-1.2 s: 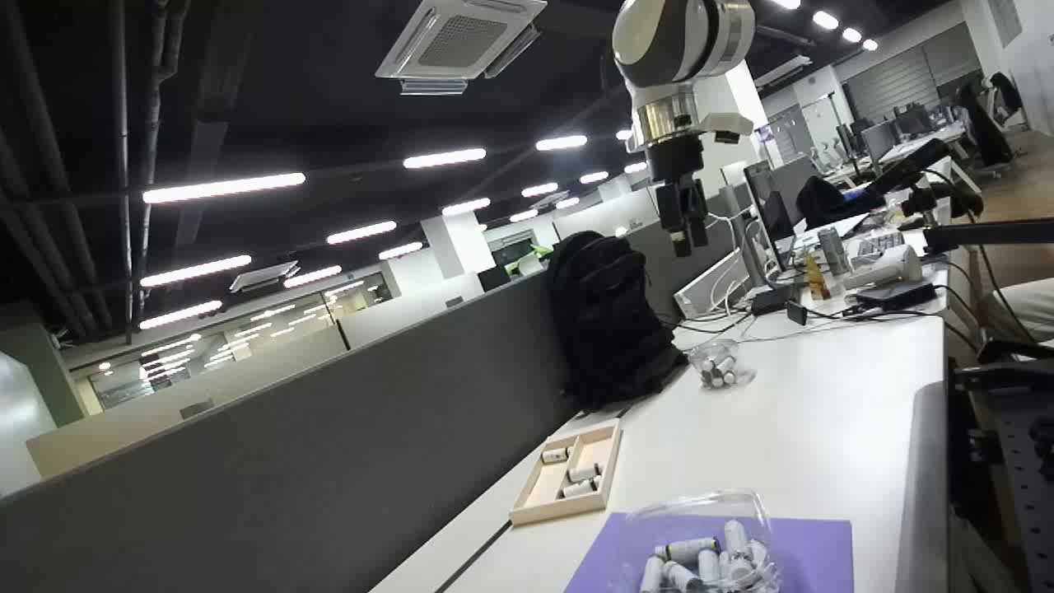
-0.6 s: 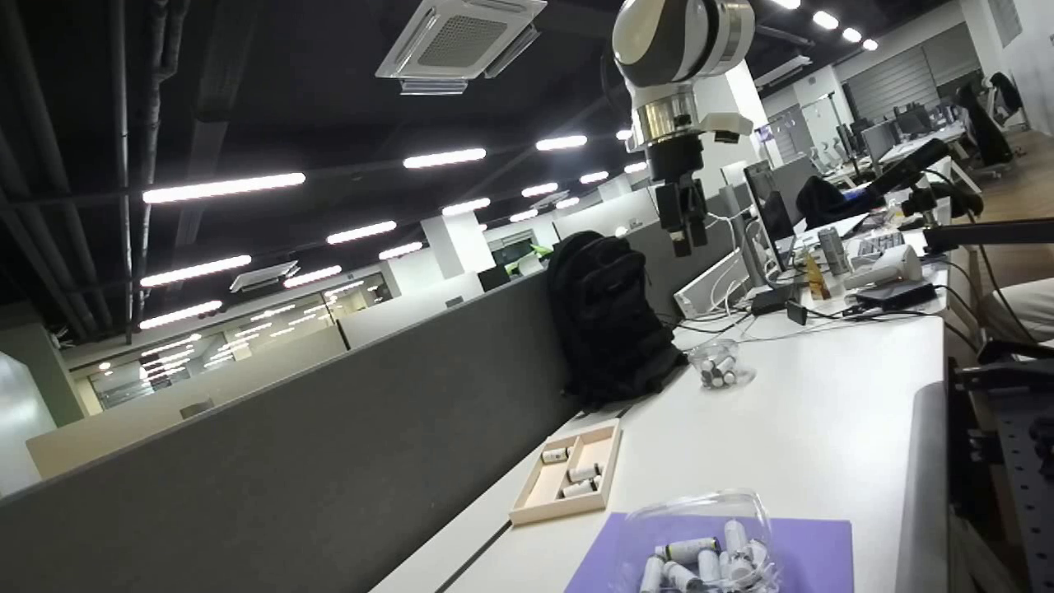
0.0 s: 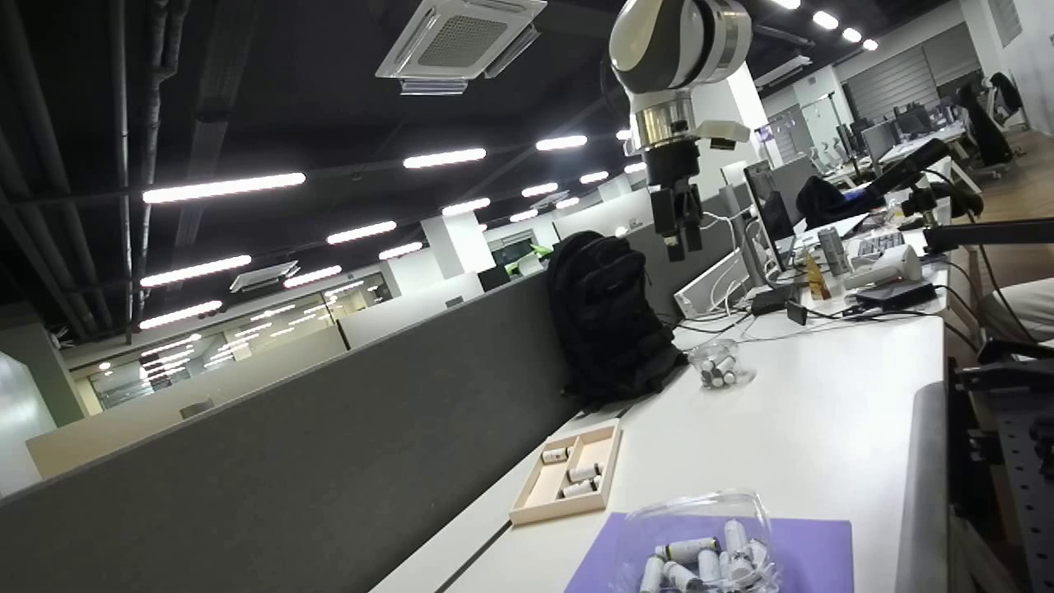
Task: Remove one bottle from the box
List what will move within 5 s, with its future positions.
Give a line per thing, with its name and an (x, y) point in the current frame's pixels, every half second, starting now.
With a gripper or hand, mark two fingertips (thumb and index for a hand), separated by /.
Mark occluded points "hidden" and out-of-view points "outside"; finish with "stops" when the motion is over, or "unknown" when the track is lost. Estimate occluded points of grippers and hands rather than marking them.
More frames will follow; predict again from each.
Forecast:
human hand: outside (1049, 181)/(1044, 189) (1030, 200)/(1021, 210) (1029, 188)/(1019, 199) (1030, 172)/(1020, 183) (1025, 171)/(1015, 183) (1014, 186)/(1004, 198) (1012, 192)/(1000, 199) (1012, 195)/(1000, 203) (1015, 197)/(1004, 205) (1024, 193)/(1013, 201)
gripper: (694, 249)/(678, 260) (655, 280)/(639, 295) (596, 323)/(584, 343) (569, 370)/(557, 392) (568, 391)/(558, 414) (574, 408)/(568, 433) (571, 438)/(571, 466) (566, 460)/(568, 488) (573, 462)/(575, 488) (576, 468)/(578, 493) (571, 471)/(575, 496)

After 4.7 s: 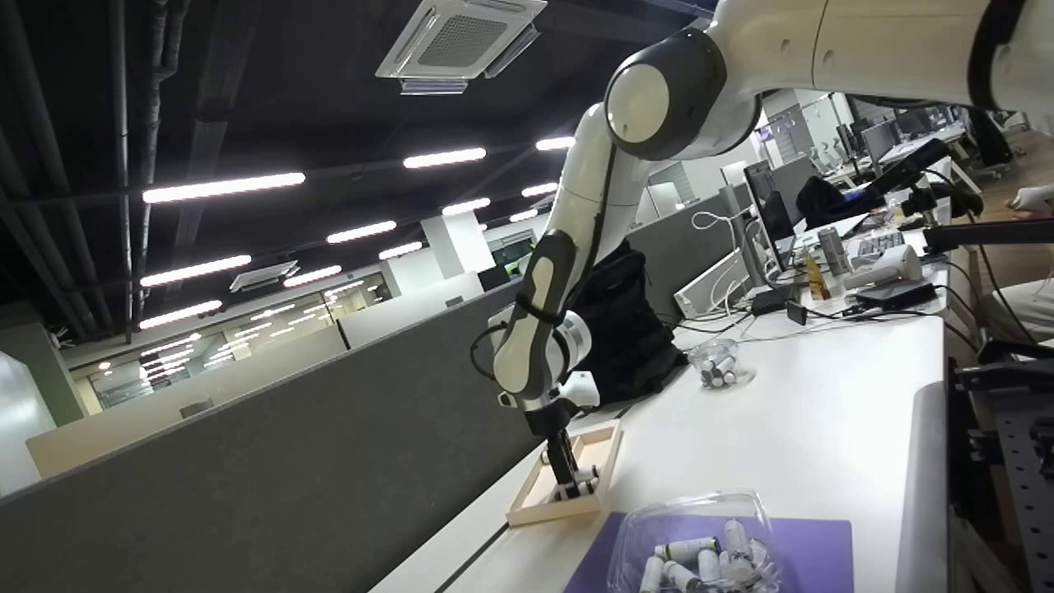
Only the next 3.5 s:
small white bottle: (575, 491) (573, 491) (570, 493) (576, 475) (584, 462) (607, 487) (625, 518) (629, 524)
gripper: (573, 470)/(576, 495) (570, 478)/(573, 497) (570, 492)/(572, 500) (570, 488)/(572, 495) (575, 462)/(579, 467) (597, 490)/(603, 496) (614, 518)/(623, 527) (590, 490)/(610, 510)

